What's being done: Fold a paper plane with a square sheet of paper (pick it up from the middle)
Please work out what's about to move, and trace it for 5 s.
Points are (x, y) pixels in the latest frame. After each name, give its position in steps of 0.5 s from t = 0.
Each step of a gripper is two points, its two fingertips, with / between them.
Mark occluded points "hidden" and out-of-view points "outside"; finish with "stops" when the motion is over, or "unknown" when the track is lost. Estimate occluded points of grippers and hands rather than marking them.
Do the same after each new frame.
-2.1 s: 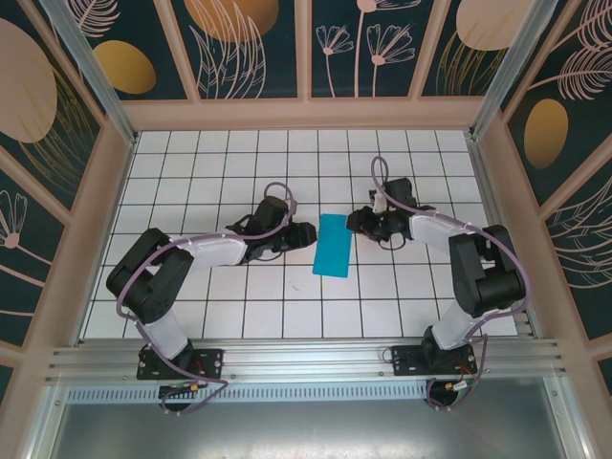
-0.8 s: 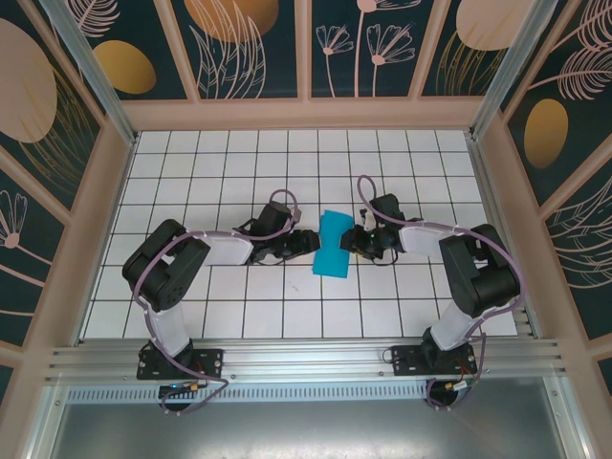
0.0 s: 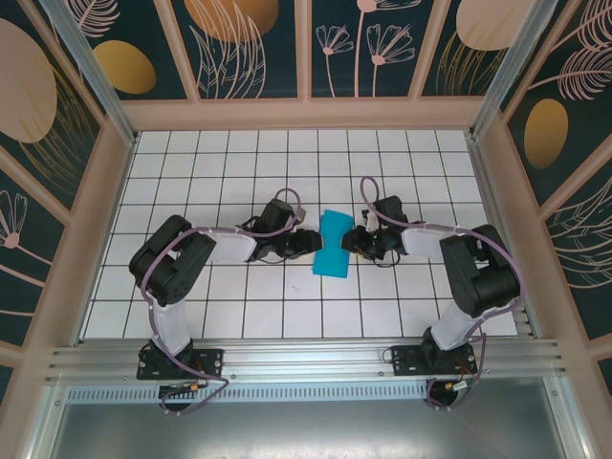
folded blue paper sheet: (333, 245) (333, 244) (334, 244) (318, 242) stops
robot's left gripper: (313, 250)/(322, 246) (317, 252)/(325, 249) (321, 250)/(323, 249) (312, 245)/(312, 245) (310, 244)/(311, 244) (310, 244)/(311, 244) (307, 246)/(313, 243) (288, 233)/(301, 225) (291, 238)/(301, 234) (301, 227)/(311, 223) (315, 219)/(325, 216)
robot's right gripper: (342, 246)/(351, 250) (343, 246)/(351, 250) (342, 246)/(351, 250) (329, 249)/(341, 247) (309, 272)/(322, 258) (308, 262)/(318, 250) (312, 257)/(312, 257) (313, 251)/(314, 251) (316, 252)/(317, 252) stops

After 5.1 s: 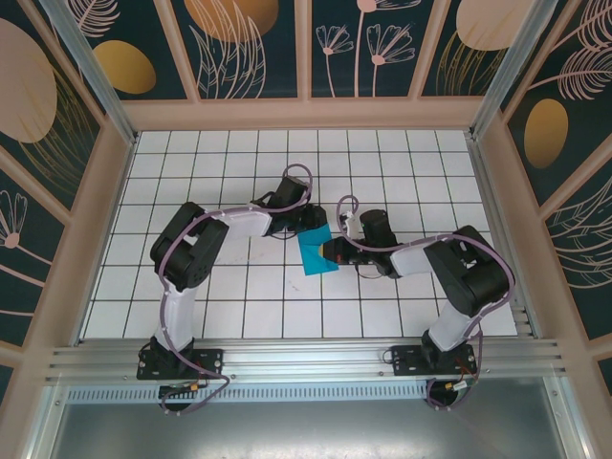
robot's left gripper: (314, 222)/(323, 219) (313, 224)/(322, 223) (314, 224)/(323, 223) (314, 223)/(323, 222) (308, 223)/(311, 222) (307, 258)/(309, 258) (305, 260)/(306, 260) (304, 259)/(305, 259) (298, 258)/(302, 258) stops
robot's right gripper: (320, 250)/(320, 250) (324, 246)/(324, 246) (323, 241)/(323, 241) (323, 245)/(324, 245) (323, 244)/(323, 244) (322, 244)/(323, 244) (320, 237)/(320, 237) stops

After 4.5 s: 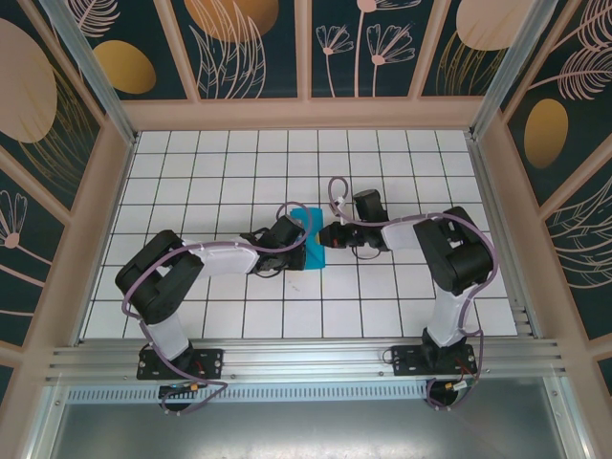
robot's left gripper: (298, 258)/(301, 258) (297, 258)/(300, 258) (297, 258)/(300, 258) (297, 253)/(302, 253) (304, 231)/(306, 230) (308, 236)/(310, 235) (304, 244)/(306, 243) stops
robot's right gripper: (316, 239)/(317, 239) (317, 240)/(318, 240) (317, 241)/(317, 241) (316, 241)/(317, 241) (316, 241)/(317, 241) (316, 241)/(317, 241) (316, 241)/(317, 241) (313, 241)/(317, 241) (316, 244)/(317, 244) (321, 232)/(324, 232) (309, 253)/(310, 253)

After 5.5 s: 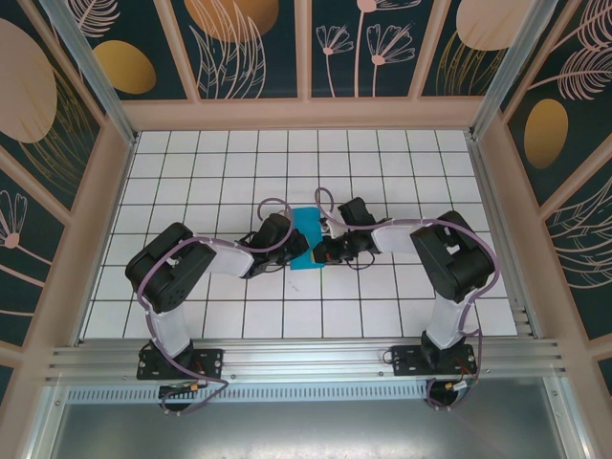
robot's right gripper: (313, 260)/(313, 260) (315, 260)/(316, 260) (316, 264)/(317, 264) (319, 267)/(319, 267) (318, 266)/(319, 267) (321, 271)/(322, 271) (319, 258)/(320, 258) (321, 266)/(321, 266) stops

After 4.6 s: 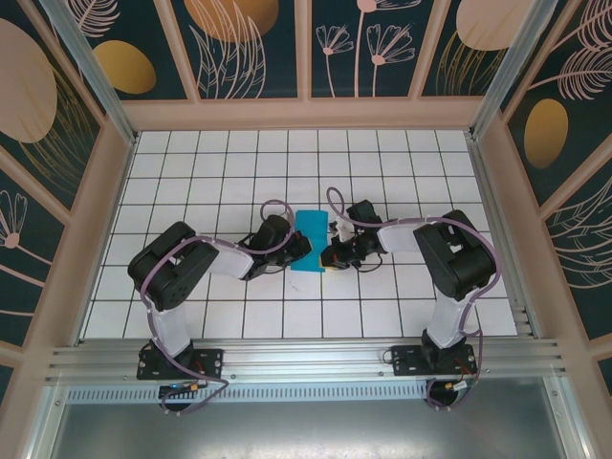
robot's left gripper: (308, 246)/(309, 246) (302, 240)/(303, 239) (288, 217)/(290, 217) (311, 236)/(312, 236) (308, 243)/(308, 243) (307, 243)/(308, 243) (307, 243)/(307, 243) (307, 243)/(308, 243) (299, 224)/(304, 222) (297, 239)/(302, 237) (300, 241)/(305, 238)
robot's right gripper: (321, 266)/(321, 266) (321, 266)/(321, 266) (321, 266)/(321, 266) (320, 266)/(321, 266) (311, 260)/(312, 260) (310, 261)/(311, 261) (316, 268)/(317, 269) (320, 273)/(321, 273) (322, 237)/(332, 240) (317, 238)/(328, 242) (319, 234)/(331, 238)

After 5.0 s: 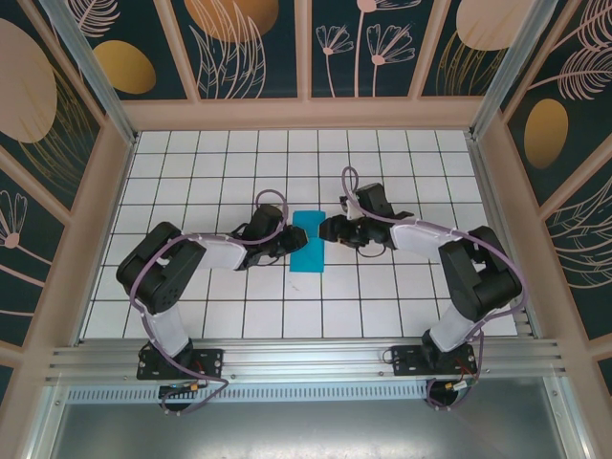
folded blue paper sheet: (308, 241) (307, 241) (306, 241) (305, 240) (305, 240) (304, 240) (317, 235) (338, 228) (318, 248) stops
robot's left gripper: (300, 241)/(305, 238) (300, 242)/(306, 240) (300, 242)/(306, 240) (299, 243)/(304, 241) (299, 244)/(303, 242) (297, 244)/(302, 242) (277, 220)/(286, 215) (237, 224)/(246, 218) (224, 225)/(233, 218) (254, 230)/(260, 227) (307, 237)/(311, 235)
robot's right gripper: (319, 234)/(331, 238) (317, 243)/(328, 246) (315, 241)/(324, 245) (313, 240)/(323, 244) (312, 243)/(321, 247) (313, 245)/(315, 247) (328, 230)/(329, 230) (344, 232)/(345, 232) (309, 264)/(317, 259) (301, 250)/(313, 248) (336, 242)/(346, 245)

